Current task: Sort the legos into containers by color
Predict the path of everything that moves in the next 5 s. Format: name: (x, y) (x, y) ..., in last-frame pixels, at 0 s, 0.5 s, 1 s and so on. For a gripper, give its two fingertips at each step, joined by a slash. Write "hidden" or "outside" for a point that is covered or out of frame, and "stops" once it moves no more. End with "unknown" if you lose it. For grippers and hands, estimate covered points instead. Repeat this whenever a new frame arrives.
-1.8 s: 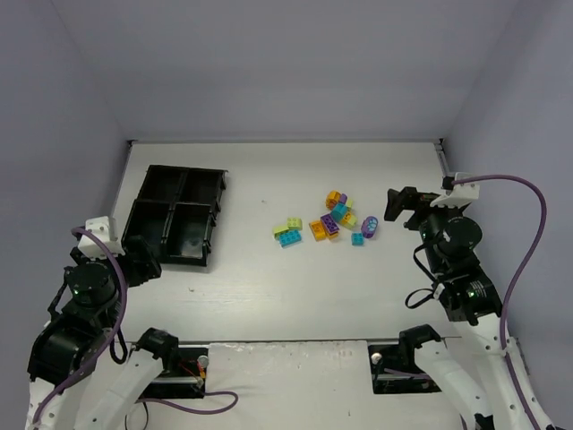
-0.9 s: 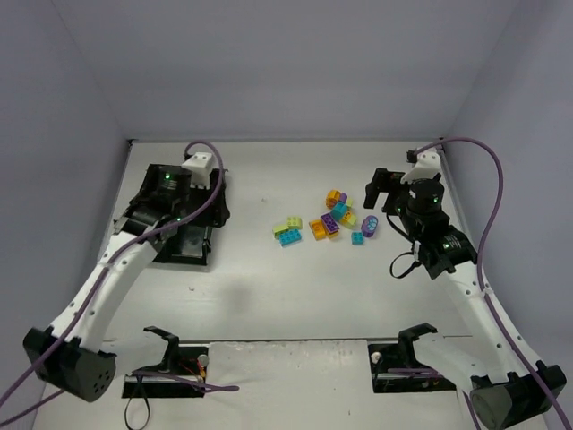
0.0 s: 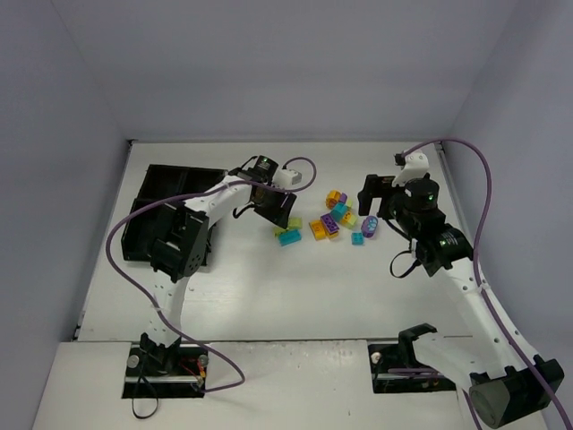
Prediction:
lime green brick: (280, 231) (279, 231) (279, 232) (269, 230) hidden (162, 179) (163, 185) (164, 192) stops
robot's left gripper: (278, 223)/(287, 228) (278, 227)/(286, 233) (277, 231)/(284, 236) (272, 227)/(274, 228) (231, 178)/(234, 179) (163, 169)/(167, 169) (162, 177)/(172, 176) (202, 166)/(218, 166) (282, 209)/(296, 217) (288, 221)/(300, 230) (292, 218)/(296, 221)
robot's right gripper: (359, 195)/(391, 193) (359, 196)/(391, 195) (359, 196)/(391, 195) (359, 196)/(391, 195) (360, 198)/(392, 197) (362, 201)/(395, 200) (364, 206)/(397, 204) (366, 205)/(400, 204) (368, 208)/(402, 207) (370, 212)/(403, 211) (370, 212)/(403, 211)

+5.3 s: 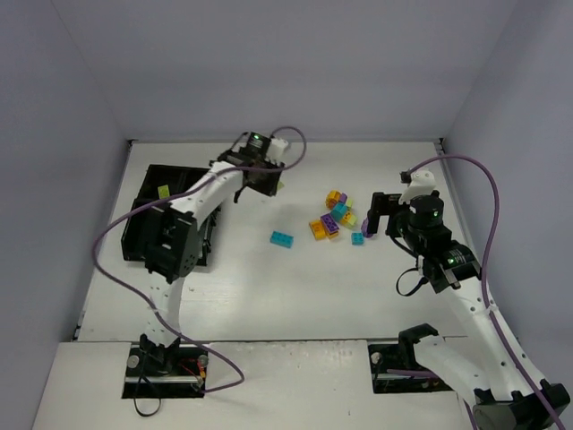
lime green brick: (278, 185) hidden hidden (165, 177) (163, 180) (163, 180) (163, 180) (163, 180) (163, 180) hidden hidden
long teal brick: (282, 239) (282, 239) (282, 239) (282, 239) (282, 239) (282, 239) (282, 239) (280, 237) (268, 224) hidden (202, 187)
robot's left gripper: (268, 191)/(273, 193) (173, 167)/(179, 167) (161, 173)/(166, 172) (161, 175)/(170, 173) (183, 161)/(200, 160) (271, 219)/(288, 231) (276, 231)/(288, 247) (280, 236)/(285, 243) (254, 212)/(258, 215) (202, 174)/(208, 174) (197, 179)/(212, 179)

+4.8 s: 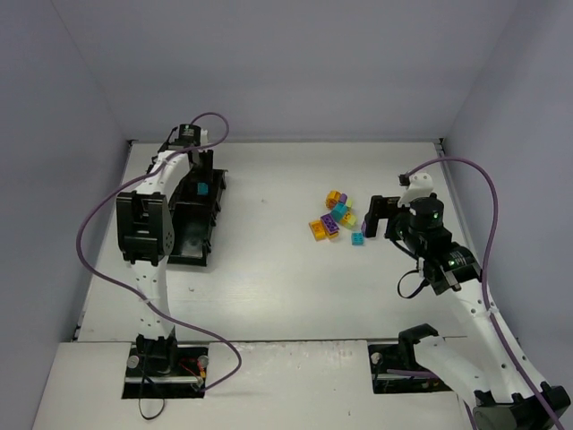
orange curved brick: (318, 230) (318, 230) hidden hidden hidden hidden hidden (144, 214) (153, 230) (156, 234) hidden
robot's left gripper: (200, 185)/(211, 185) (210, 171)/(227, 172) (286, 217)/(307, 219) (304, 232)/(324, 237) (310, 223)/(325, 235) (306, 226)/(316, 235) (207, 180)/(223, 180) (138, 216)/(152, 207) (145, 226)/(161, 214) (191, 199)/(212, 193) (272, 189)/(294, 198)

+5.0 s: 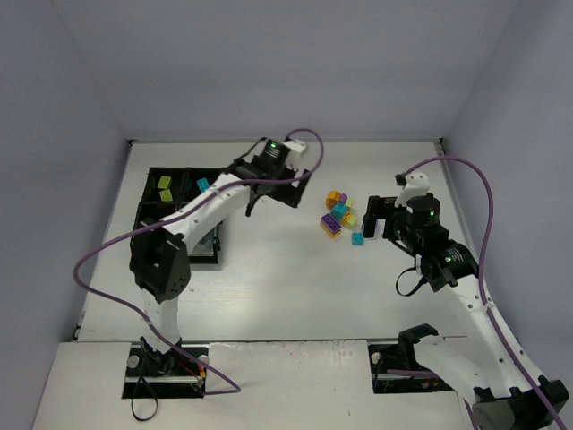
purple flat brick: (330, 224) (330, 224) hidden hidden hidden (286, 185) (287, 185) (287, 188) (284, 190) (248, 185) (210, 216)
long orange brick: (330, 229) (330, 229) (330, 229) (323, 226) (308, 213) (298, 192) (297, 186) (298, 189) (297, 191) (308, 205) (313, 210)
robot's left gripper: (278, 191)/(300, 202) (323, 208)/(341, 223) (329, 218)/(345, 234) (323, 225)/(334, 234) (290, 185)/(304, 189) (288, 184)/(299, 184) (288, 185)/(297, 180) (289, 191)/(298, 186) (287, 191)/(296, 186) (249, 184)/(259, 178) (202, 217)/(218, 214)
robot's right gripper: (364, 218)/(397, 216) (369, 220)/(403, 218) (374, 224)/(408, 223) (373, 224)/(407, 224) (346, 211)/(373, 207) (316, 193)/(336, 184) (301, 200)/(316, 179) (291, 200)/(303, 179) (291, 194)/(296, 187) (303, 210)/(308, 203) (309, 212)/(313, 206)

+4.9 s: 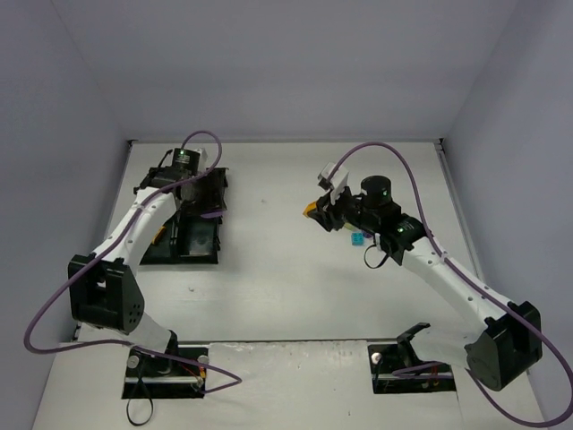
purple flat brick: (212, 213) (200, 231) (200, 240) (204, 240) (204, 240) (204, 240) (204, 240) hidden hidden hidden (206, 240)
long orange brick: (312, 210) (314, 212) (308, 202) (293, 194) (286, 195) hidden hidden hidden hidden hidden (164, 236)
robot's left gripper: (207, 213)/(223, 210) (191, 222)/(213, 218) (198, 211)/(223, 211) (240, 191)/(261, 207) (264, 194)/(279, 216) (274, 187)/(286, 206) (285, 197)/(286, 199) (271, 206)/(273, 209) (192, 207)/(195, 208) (166, 217)/(170, 216) (159, 229)/(175, 224)
robot's right gripper: (308, 212)/(313, 206) (310, 217)/(315, 210) (306, 208)/(312, 203) (287, 191)/(292, 188) (283, 194)/(288, 192) (282, 194)/(287, 193) (281, 196)/(285, 194) (286, 194)/(302, 191) (337, 176)/(358, 176) (347, 191)/(370, 190) (355, 201)/(379, 202)

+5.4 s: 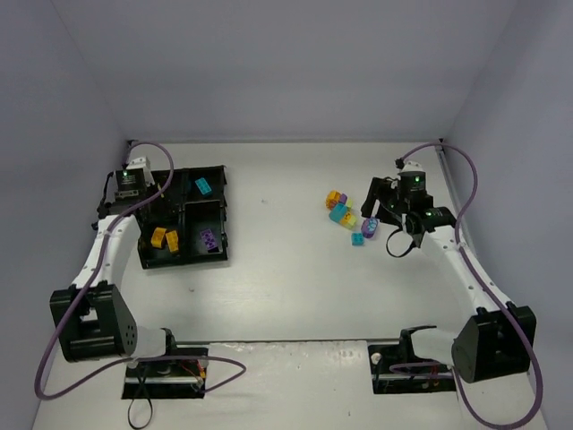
purple oval brick: (369, 227) (369, 227) (369, 226) hidden (312, 199) (296, 202) (291, 206) (289, 210) (252, 214) (208, 219) (205, 223)
robot's left gripper: (157, 216)/(176, 209) (182, 200)/(206, 197) (200, 208)/(223, 206) (208, 213)/(230, 211) (228, 186)/(248, 184) (267, 190)/(286, 190) (284, 198)/(299, 199) (288, 201)/(293, 202) (235, 201)/(241, 201) (206, 211)/(215, 210) (198, 212)/(217, 210)
robot's right gripper: (362, 209)/(384, 214) (362, 220)/(381, 228) (361, 225)/(376, 232) (363, 223)/(373, 226) (314, 205)/(324, 199) (288, 214)/(296, 205) (285, 215)/(293, 205) (285, 216)/(292, 206) (298, 213)/(319, 199) (332, 220)/(356, 217) (349, 235)/(371, 237)

